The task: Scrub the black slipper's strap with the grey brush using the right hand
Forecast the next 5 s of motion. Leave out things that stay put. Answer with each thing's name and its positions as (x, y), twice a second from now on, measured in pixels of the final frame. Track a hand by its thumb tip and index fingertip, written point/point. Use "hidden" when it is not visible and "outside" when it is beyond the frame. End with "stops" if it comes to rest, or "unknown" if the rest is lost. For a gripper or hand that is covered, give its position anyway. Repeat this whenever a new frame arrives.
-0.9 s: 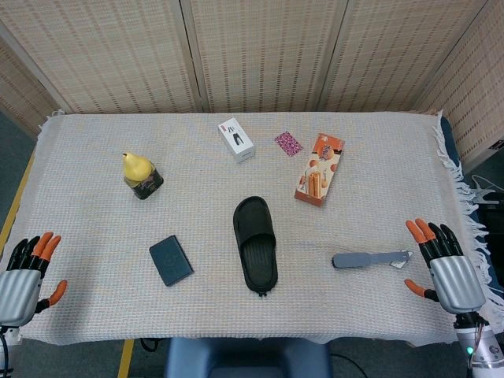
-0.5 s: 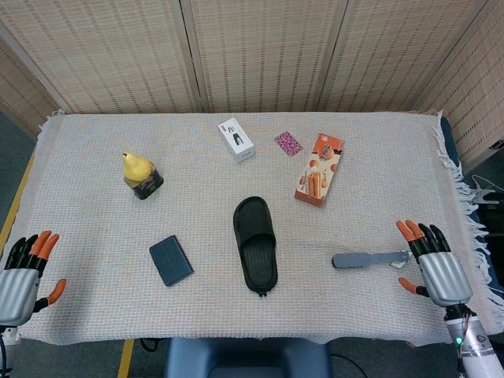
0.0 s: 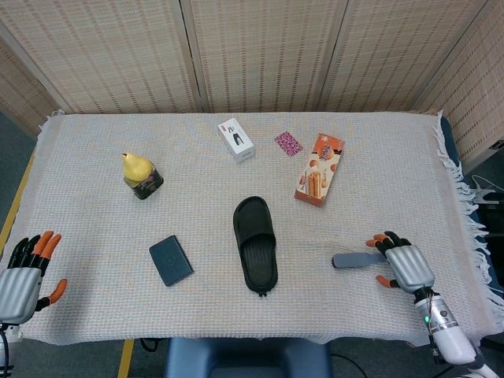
grey brush: (369, 259) (369, 259) (369, 259) (369, 258) (370, 250) (348, 233) (310, 218) (287, 220) (277, 220) (295, 221) (290, 222)
right hand: (377, 277)/(367, 243) (364, 272)/(354, 246) (361, 271)/(354, 252) (361, 268)/(355, 250) (361, 260)/(357, 241) (338, 241)/(334, 222) (300, 228)/(295, 208) (277, 229)/(270, 210) (267, 229)/(260, 210) (282, 229)/(275, 209) (274, 229)/(265, 209)

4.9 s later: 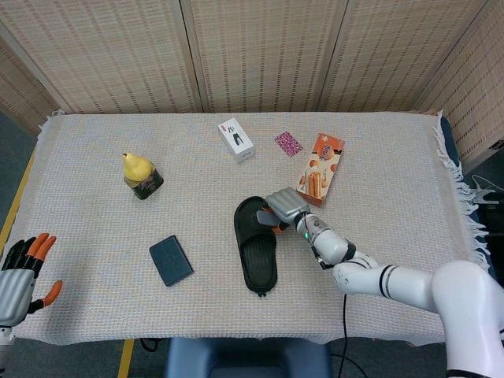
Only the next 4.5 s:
grey brush: (290, 222) (291, 223) (299, 224) (292, 225) (309, 230) (332, 240) (371, 262) (366, 261) (364, 254) (362, 250)
left hand: (61, 282)/(55, 237) (61, 283)/(57, 239) (63, 284)/(59, 239) (62, 283)/(58, 239) (64, 285)/(59, 239) (66, 286)/(62, 240) stops
right hand: (273, 229)/(265, 209) (278, 230)/(267, 209) (286, 231)/(275, 210) (280, 232)/(267, 212) (298, 237)/(285, 216) (323, 247)/(310, 226) (362, 271)/(348, 250) (357, 272)/(341, 247) (358, 273)/(335, 238) (382, 273)/(368, 225)

